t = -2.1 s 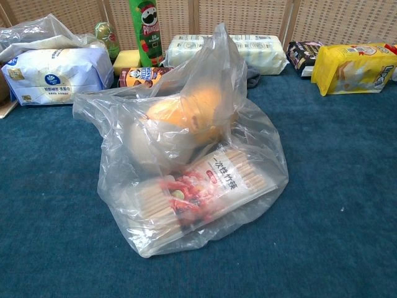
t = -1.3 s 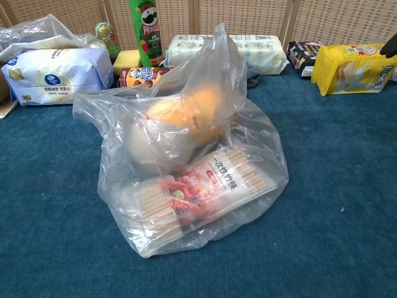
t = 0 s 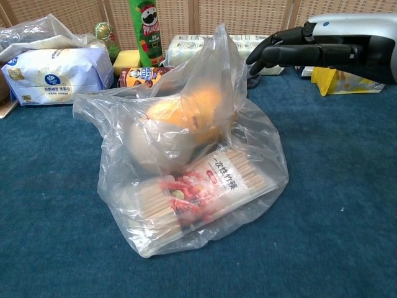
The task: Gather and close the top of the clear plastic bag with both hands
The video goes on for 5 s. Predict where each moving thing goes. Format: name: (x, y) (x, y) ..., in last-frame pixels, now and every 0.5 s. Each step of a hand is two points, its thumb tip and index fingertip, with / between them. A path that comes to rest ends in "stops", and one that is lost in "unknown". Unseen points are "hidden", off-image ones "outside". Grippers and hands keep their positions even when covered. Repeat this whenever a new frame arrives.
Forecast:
clear plastic bag: (188, 154) (188, 154) (186, 155) (185, 151) (181, 137) (180, 127) (186, 117) (203, 104) (219, 103) (226, 112) (225, 114)
pack of bamboo chopsticks: (200, 194) (200, 194) (200, 194) (200, 194) (200, 194) (200, 194) (199, 192) (197, 182) (208, 179) (210, 189) (211, 190)
orange with green stem: (210, 113) (210, 113) (210, 113) (210, 113) (210, 113) (210, 113) (211, 113) (218, 114) (233, 118) (236, 122) (237, 122)
orange fruit: (175, 121) (175, 121) (175, 121) (175, 121) (175, 121) (175, 121) (175, 122) (178, 125) (188, 127) (190, 124) (189, 124)
right robot hand: (263, 55)/(247, 62) (225, 39)/(208, 63) (175, 5)/(162, 65) (176, 0)/(135, 29) outside outside outside outside outside outside outside

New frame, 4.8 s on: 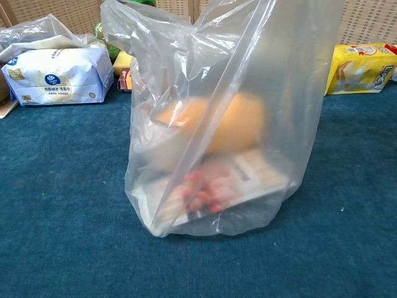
clear plastic bag: (225, 113) (225, 115) (227, 116) (224, 114) (216, 112) (213, 112) (213, 112) (215, 114) (216, 115) stops
left robot hand: outside (89, 30)/(109, 0) (122, 37)/(141, 2) outside outside outside outside outside outside outside outside

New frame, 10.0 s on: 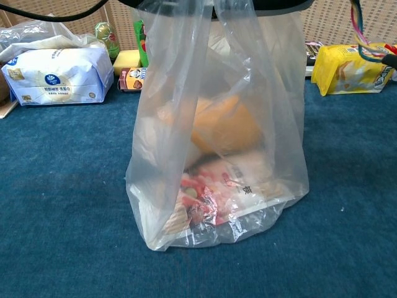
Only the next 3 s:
clear plastic bag: (218, 121) (221, 120) (221, 119) (223, 118) (220, 117) (226, 116) (247, 106)
pack of bamboo chopsticks: (215, 195) (215, 195) (215, 195) (215, 195) (215, 195) (215, 193) (232, 175)
orange with green stem: (236, 122) (236, 122) (236, 122) (236, 122) (236, 122) (238, 122) (263, 118)
orange fruit: (190, 123) (190, 123) (190, 123) (190, 123) (190, 123) (195, 124) (215, 118)
round whitish item: (169, 145) (169, 145) (169, 145) (169, 145) (169, 145) (171, 145) (188, 134)

